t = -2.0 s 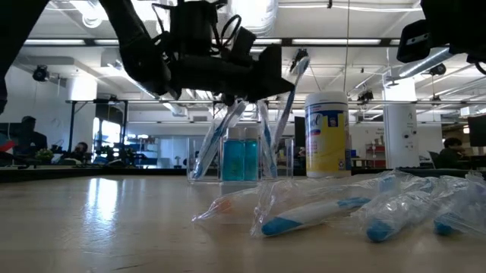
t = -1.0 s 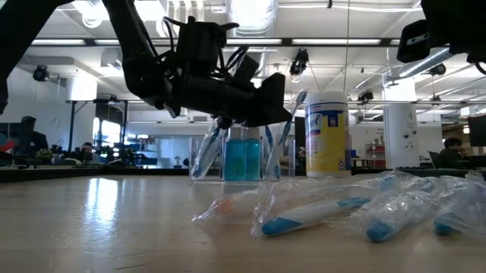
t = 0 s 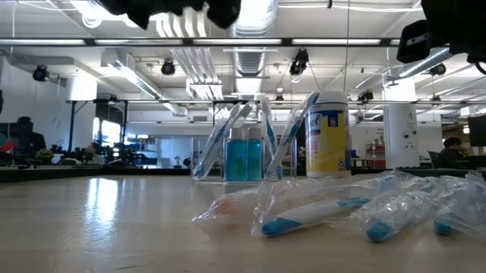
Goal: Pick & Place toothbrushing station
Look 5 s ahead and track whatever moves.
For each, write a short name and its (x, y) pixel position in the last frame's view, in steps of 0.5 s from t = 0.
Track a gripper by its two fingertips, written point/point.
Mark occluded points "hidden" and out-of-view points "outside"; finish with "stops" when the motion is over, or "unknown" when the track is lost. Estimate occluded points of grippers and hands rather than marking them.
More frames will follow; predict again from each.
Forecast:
robot's left gripper: outside (241, 18)/(247, 3) (244, 11)/outside (245, 5)/outside (200, 31)/(201, 21) (161, 51)/(156, 44) (147, 69)/(141, 62) (172, 34)/(168, 25) (209, 28)/(208, 20) (198, 48)/(200, 43) (189, 49)/(189, 47)
robot's right gripper: outside outside outside outside outside outside (423, 4)/(423, 4) (422, 6)/(422, 6) (422, 7)/(422, 7) (422, 9)/(422, 9) (420, 17)/(420, 17)

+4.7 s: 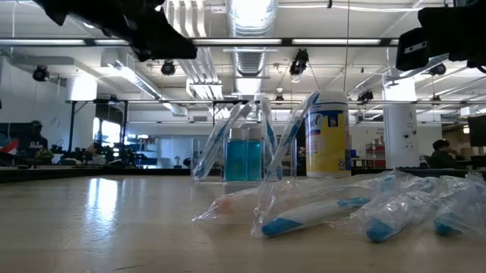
robot's left gripper: (195, 55)/(196, 51) (179, 53)/(179, 53) (176, 48)/(175, 47) outside (176, 43)/(176, 42) (176, 41)/(175, 39) (175, 40)/(174, 37) (176, 42)/(175, 39) (176, 43)/(175, 40) (175, 47)/(173, 44) (173, 23)/(169, 17)
robot's right gripper: (421, 13)/(421, 13) (419, 18)/(419, 18) (406, 33)/(406, 33) (400, 37)/(399, 37) (400, 37)/(399, 37) (400, 37)/(400, 37) (400, 37)/(400, 37) (400, 38)/(400, 38) (400, 57)/(400, 58) (399, 58)/(399, 58) (399, 63)/(399, 63)

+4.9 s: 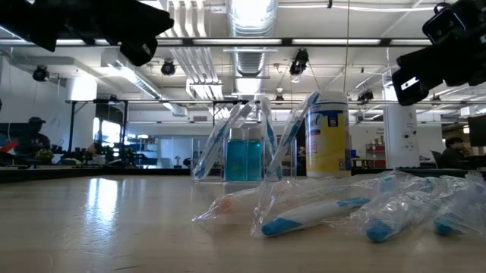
wrapped blue and white toothbrush: (462, 210) (462, 210) (462, 210) (462, 210) (461, 211) (452, 194) (419, 153) (382, 106) (320, 24) (293, 3) (286, 6)
robot's left gripper: (172, 21)/(169, 15) (171, 29)/(169, 24) (163, 57)/(161, 53) (162, 57)/(160, 53) (162, 56)/(160, 53) (162, 59)/(159, 55) (158, 67)/(156, 63) (157, 30)/(150, 21) (209, 12)/outside (278, 3)/outside outside
robot's right gripper: (399, 60)/(399, 61) (421, 74)/(421, 74) (443, 111)/(443, 112) (476, 162)/(461, 165) (467, 179)/(456, 177) (474, 194)/(461, 190) (466, 186)/(466, 186) (402, 75)/(402, 75) outside outside outside

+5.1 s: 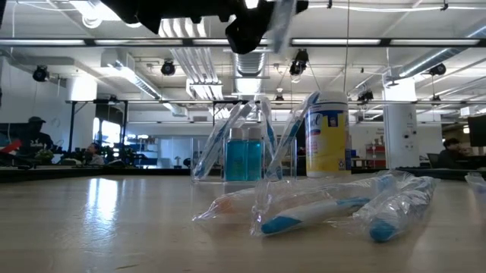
wrapped blue and white toothbrush: (285, 6) (279, 11) (280, 29) (217, 21) (123, 3) (144, 30) (173, 44) (189, 64) (158, 46) (126, 41) (112, 32)
robot's left gripper: (304, 5)/outside (303, 15)/outside outside outside outside (155, 10)/(154, 8) (183, 33)/(182, 31) (199, 54)/(199, 53) (169, 32)/(168, 30) (137, 35)/(136, 33) (123, 44)/(121, 42)
robot's right gripper: outside outside outside outside outside (345, 1)/(339, 6) outside (372, 6)/(372, 6) outside stops

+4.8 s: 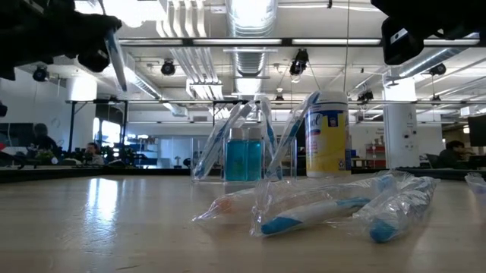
wrapped blue and white toothbrush: (111, 38) (114, 24) (116, 9) (177, 44) (204, 79) (212, 108) (214, 129) (216, 131) (219, 132) (223, 133) (226, 133)
robot's left gripper: (126, 37)/(124, 35) (123, 45)/(121, 43) (134, 7)/(133, 5) (190, 25)/(190, 23) (216, 73)/(216, 71) (223, 104)/(223, 103) (227, 122)/(227, 121) (227, 123)/(228, 122) (227, 121)/(230, 116) (221, 51)/(218, 38) (212, 19)/(206, 2)
robot's right gripper: outside outside (365, 3)/(365, 3) (348, 15)/(348, 15) (346, 13)/(346, 13) (346, 11)/(346, 11) (346, 11)/(345, 11) (346, 11)/(346, 12) (346, 13)/(346, 13) stops

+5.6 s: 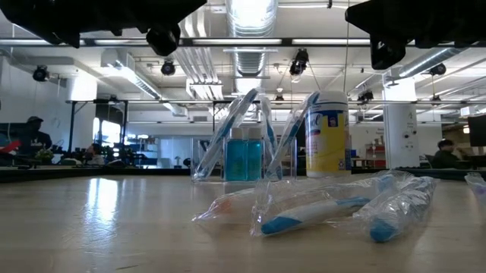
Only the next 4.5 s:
wrapped orange and white toothbrush: (266, 198) (266, 198) (266, 198) (266, 198) (272, 198) (268, 195) (257, 190) (232, 61) (144, 17) (121, 15)
robot's left gripper: outside (208, 18)/(207, 16) (253, 62)/(252, 61) (288, 109)/(290, 104) (289, 174)/(300, 178) (287, 198)/(298, 206) (281, 190)/(283, 191) (242, 61)/(241, 61) (159, 5)/(159, 4) outside
robot's right gripper: (346, 16)/(346, 16) (346, 15)/(346, 15) (346, 16)/(346, 16) outside outside (365, 1)/(365, 1) (365, 2)/(365, 2) (366, 5)/(366, 5) stops

